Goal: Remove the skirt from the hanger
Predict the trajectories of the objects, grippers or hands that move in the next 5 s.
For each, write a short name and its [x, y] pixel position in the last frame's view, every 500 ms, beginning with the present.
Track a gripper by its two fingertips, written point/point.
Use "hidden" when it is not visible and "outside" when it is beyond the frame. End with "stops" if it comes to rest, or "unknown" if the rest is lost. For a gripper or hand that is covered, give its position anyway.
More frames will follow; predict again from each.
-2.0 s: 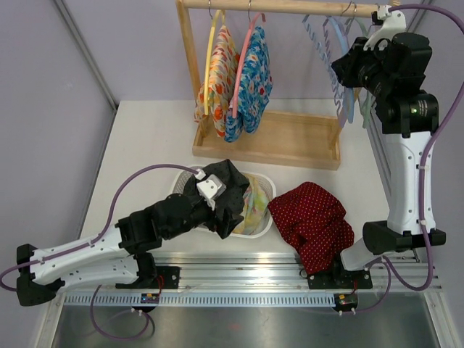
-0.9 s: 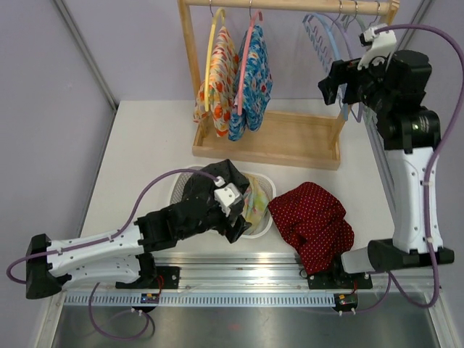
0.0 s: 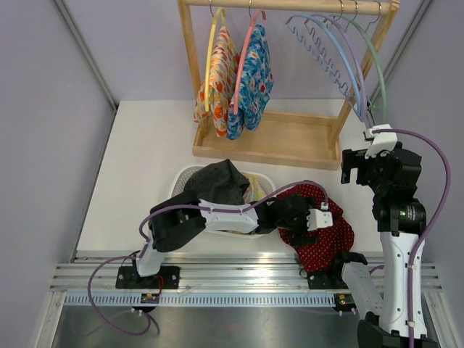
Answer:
red polka-dot skirt: [315, 223] [319, 218] [306, 207] [266, 178] [243, 191] [234, 196] stops
robot's left gripper: [308, 213]/[310, 239] [312, 220]/[313, 221] [304, 199]/[304, 200] [257, 166]/[258, 166] [224, 177]/[224, 178] [214, 198]/[215, 198] [200, 190]/[222, 195] [180, 177]/[204, 186] [172, 189]/[195, 196] [171, 194]/[194, 199] [169, 196]/[191, 201]
robot's right gripper: [343, 164]/[374, 159] [342, 166]/[371, 167] [345, 165]/[374, 167] [346, 165]/[375, 167] [346, 165]/[375, 168] [340, 167]/[368, 166] [327, 177]/[352, 163] [309, 155]/[325, 135] [227, 104]/[252, 88] [227, 69]/[255, 65] [248, 67]/[255, 66]

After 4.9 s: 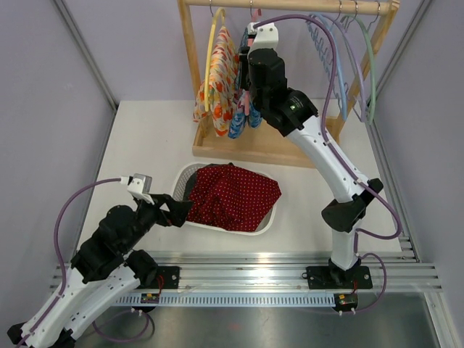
blue floral skirt: [249, 84] [262, 81] [291, 88] [301, 94] [304, 146] [313, 172] [320, 184] [306, 179] [260, 197] [301, 185] [306, 200]
pink hanger: [251, 59] [266, 56] [295, 52] [306, 55] [309, 110] [311, 139] [314, 153] [322, 153] [333, 154] [332, 145] [327, 119]
robot's left gripper: [169, 196]/[191, 201] [171, 196]/[194, 202] [179, 193]/[201, 202] [192, 186]/[212, 200] [242, 162]/[260, 185] [287, 164]/[304, 185] [311, 174]/[311, 174] [292, 168]/[292, 168] [266, 147]/[266, 147] [305, 166]/[305, 166] [329, 209]/[330, 210]
robot's right gripper: [243, 67]/[253, 66] [268, 63]/[271, 62] [300, 47]/[304, 47] [305, 47]/[309, 46] [313, 100]/[316, 98] [316, 148]/[319, 146] [316, 151]/[319, 149] [326, 149]/[330, 147] [332, 150]/[336, 149] [335, 142]/[338, 141] [326, 130]/[330, 128]

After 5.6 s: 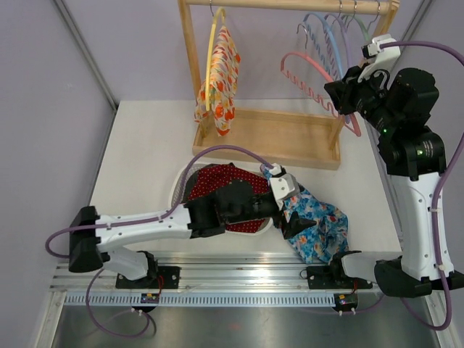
blue floral skirt: [312, 219] [308, 218] [308, 217] [309, 217] [310, 217] [309, 217] [308, 217] [272, 192] [233, 184] [237, 192] [236, 193]
pink hanger: [321, 87] [319, 48] [316, 51] [309, 50] [302, 50] [303, 52] [303, 54] [306, 56] [300, 54] [301, 55] [304, 54]
robot's left gripper: [303, 190]/[316, 221] [255, 202]/[269, 231] [244, 202]/[259, 230] [258, 204]/[269, 234] [304, 214]/[294, 242] [310, 221]/[300, 242] [304, 222]/[304, 222] [259, 154]/[260, 154] [223, 162]/[223, 162] [221, 187]/[222, 187] [215, 177]/[236, 194]
robot's right gripper: [328, 84]/[331, 83] [326, 42]/[330, 42] [321, 45]/[324, 45] [312, 57]/[335, 54] [322, 129]/[354, 105] [338, 151]/[371, 137] [344, 149]/[378, 139] [349, 146]/[384, 142] [337, 157]/[367, 153] [333, 161]/[362, 156] [321, 172]/[347, 163]

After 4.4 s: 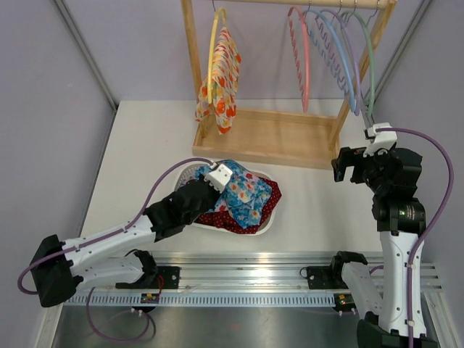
blue floral skirt: [236, 191] [238, 193] [228, 195] stops
orange floral skirt: [220, 82] [220, 82] [220, 82] [220, 82] [219, 82] [219, 81] [223, 81] [206, 94] [181, 134] [154, 150] [155, 160]
yellow hanger: [215, 53] [215, 53] [215, 53] [215, 53] [214, 53] [212, 50] [211, 45] [193, 60] [161, 109] [135, 127] [133, 137]
robot's left gripper: [219, 183]/[219, 184] [215, 181]/[236, 198] [212, 152]/[236, 170] [182, 77]/[209, 74] [205, 70]/[213, 70] [211, 63]/[213, 63] [204, 61]/[207, 61] [183, 83]/[186, 84] [153, 136]/[155, 135] [134, 152]/[136, 151] [134, 160]/[136, 159]
robot's right gripper: [333, 161]/[363, 156] [324, 169]/[351, 161] [307, 191]/[327, 177] [306, 194]/[325, 179] [306, 194]/[324, 179] [306, 194]/[325, 179] [306, 195]/[324, 179] [301, 190]/[313, 169] [219, 171]/[228, 150] [158, 184]/[170, 166] [153, 180]/[153, 179]

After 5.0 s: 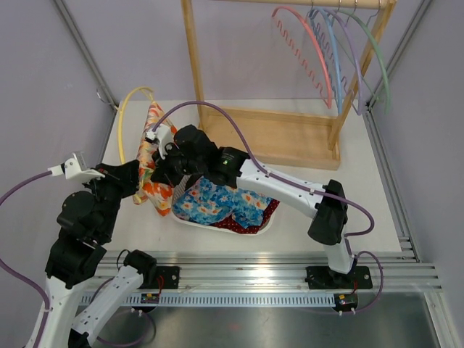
orange floral skirt: [155, 161] [161, 154] [153, 160] [141, 178] [146, 202] stops
yellow hanger: [133, 138] [114, 151] [99, 157] [98, 152] [135, 133] [191, 106] [220, 64] [229, 49] [226, 51] stops
robot's left gripper: [134, 161]/[136, 160] [122, 174]/[125, 173] [110, 184]/[112, 182] [97, 181]/[99, 180] [126, 165]/[129, 165] [185, 138]/[187, 138] [208, 82]/[210, 81] [218, 63]/[220, 63] [209, 75]/[228, 73] [147, 126]/[170, 116] [141, 203]/[154, 180]
robot's right gripper: [153, 179]/[153, 179] [174, 129]/[174, 129] [186, 110]/[186, 110] [175, 150]/[177, 148] [197, 180]/[196, 152] [268, 202]/[271, 175] [279, 202]/[288, 179] [280, 203]/[289, 180] [281, 204]/[289, 180] [284, 202]/[293, 178] [286, 199]/[297, 176]

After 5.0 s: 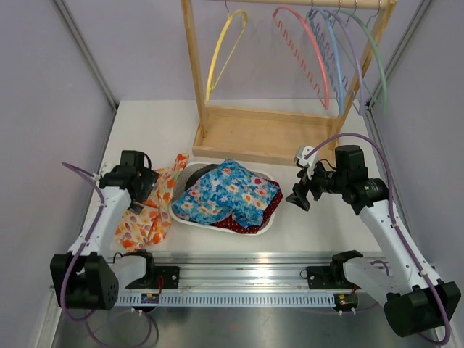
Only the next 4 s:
orange floral skirt: [146, 203] [146, 199] [145, 151] [206, 151] [233, 175] [229, 193] stops
robot's left gripper: [142, 205]/[154, 182] [150, 187]/[151, 185] [144, 128]/[144, 128] [191, 120]/[191, 120] [221, 144]/[221, 144] [215, 182]/[215, 183] [193, 173]/[212, 186] [145, 167]/[173, 173] [126, 184]/[156, 180]
robot's right gripper: [286, 199]/[297, 176] [287, 198]/[298, 176] [288, 198]/[299, 176] [289, 197]/[301, 175] [292, 195]/[304, 174] [293, 194]/[306, 173] [299, 190]/[314, 169] [323, 172]/[351, 162] [354, 162]/[385, 168]

